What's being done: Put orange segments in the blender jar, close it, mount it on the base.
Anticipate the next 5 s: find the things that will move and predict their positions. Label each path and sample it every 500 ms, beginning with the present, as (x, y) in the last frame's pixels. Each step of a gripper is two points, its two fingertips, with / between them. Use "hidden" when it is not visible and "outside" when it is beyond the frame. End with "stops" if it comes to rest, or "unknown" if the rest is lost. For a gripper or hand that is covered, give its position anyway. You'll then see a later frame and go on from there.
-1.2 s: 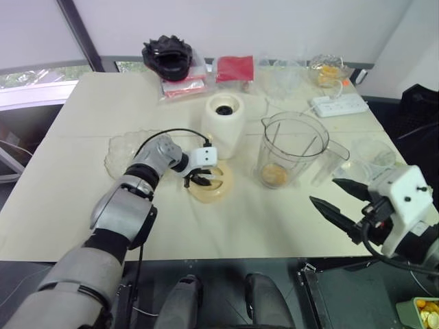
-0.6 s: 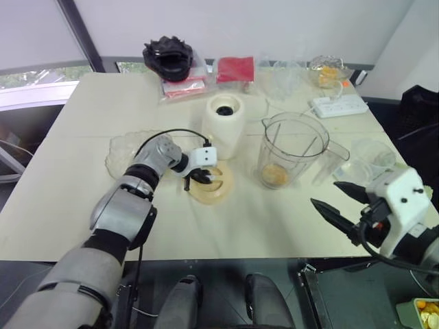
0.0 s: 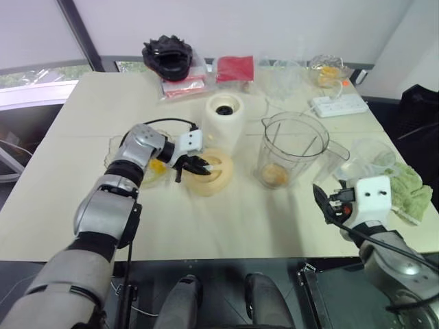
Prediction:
yellow blender lid: (209, 172) (202, 165) (194, 153) (192, 124) (213, 103) (229, 111) (234, 132) (240, 153) (244, 157) (249, 158) (250, 155)
clear blender jar: (289, 151) (289, 151) (289, 151) (287, 151) (266, 157) (250, 163) (247, 167) (243, 172) (246, 173) (249, 174) (250, 172)
left gripper: (211, 173)/(211, 167) (204, 166)/(202, 158) (195, 155)/(194, 148) (194, 127)/(192, 118) (215, 107)/(213, 94) (231, 115)/(231, 103) (236, 135)/(238, 124) (240, 156)/(245, 145) (246, 160)/(250, 150) (252, 159)/(254, 149) (254, 155)/(254, 145)
right gripper: (313, 184)/(342, 180) (318, 169)/(349, 170) (321, 165)/(340, 166) (322, 164)/(331, 164) (301, 166)/(309, 165) (286, 169)/(294, 167) (283, 170)/(291, 168) (279, 171)/(287, 168) (282, 174)/(290, 171) (284, 174)/(293, 171) (286, 172)/(294, 169)

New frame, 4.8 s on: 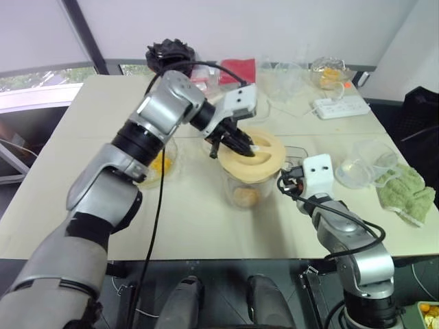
yellow blender lid: (251, 156) (250, 154) (245, 155) (242, 156) (258, 126) (287, 29) (220, 5) (217, 14) (214, 34) stops
clear blender jar: (250, 173) (250, 171) (247, 171) (244, 172) (259, 148) (283, 71) (222, 47) (219, 55) (216, 72) stops
left gripper: (254, 156)/(254, 146) (254, 153)/(252, 144) (263, 135)/(256, 119) (236, 112)/(224, 92) (195, 141)/(181, 125) (204, 162)/(187, 146) (197, 167)/(178, 154) (191, 167)/(171, 152) (193, 163)/(173, 148) stops
right gripper: (286, 173)/(294, 170) (285, 170)/(293, 167) (283, 169)/(291, 166) (280, 170)/(288, 167) (295, 145)/(304, 143) (325, 62)/(333, 60) (259, 45)/(268, 42) (253, 52)/(261, 49) (250, 70)/(258, 67) (246, 76)/(261, 71) (241, 93)/(278, 86)

